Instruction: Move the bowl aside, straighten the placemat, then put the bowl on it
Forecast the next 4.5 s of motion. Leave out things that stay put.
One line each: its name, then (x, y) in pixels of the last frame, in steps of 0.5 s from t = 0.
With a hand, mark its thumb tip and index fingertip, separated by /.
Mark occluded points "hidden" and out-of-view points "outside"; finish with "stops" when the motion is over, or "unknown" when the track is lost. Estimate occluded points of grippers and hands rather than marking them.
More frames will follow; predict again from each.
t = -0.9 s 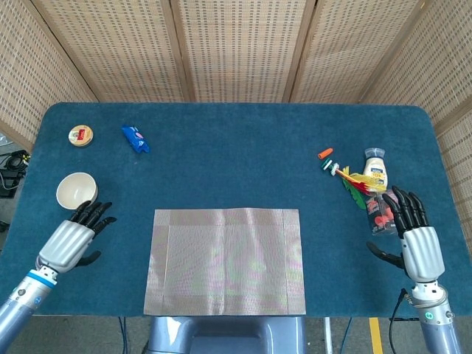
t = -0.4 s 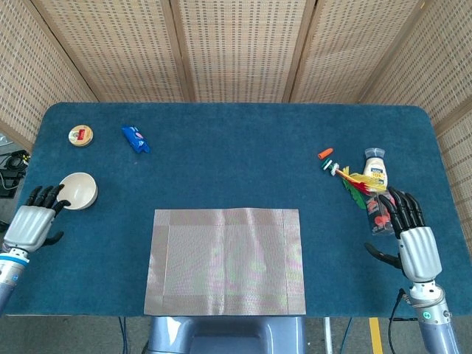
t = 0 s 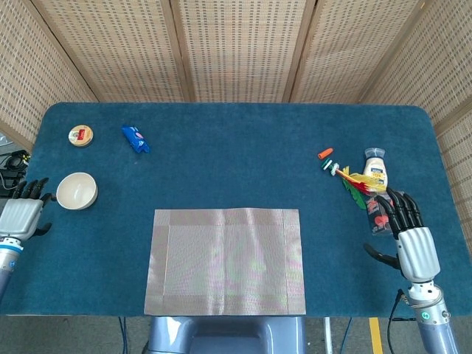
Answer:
cream bowl: (77, 191) (78, 190) (84, 188) (95, 186) (114, 185) (158, 201) (199, 224) (221, 242) (226, 252) (220, 254)
left robot hand: (51, 224)/(54, 197) (69, 214)/(73, 198) (78, 207)/(82, 199) (84, 203)/(86, 196) (100, 201)/(103, 194) (141, 216)/(144, 212) (181, 238)/(185, 235) (203, 253)/(208, 250) (203, 259)/(213, 247) (189, 257)/(207, 232)
right robot hand: (364, 245)/(377, 196) (365, 244)/(379, 196) (366, 243)/(380, 195) (367, 242)/(382, 195) (369, 242)/(385, 194) (371, 241)/(390, 194) (374, 240)/(394, 192) stops

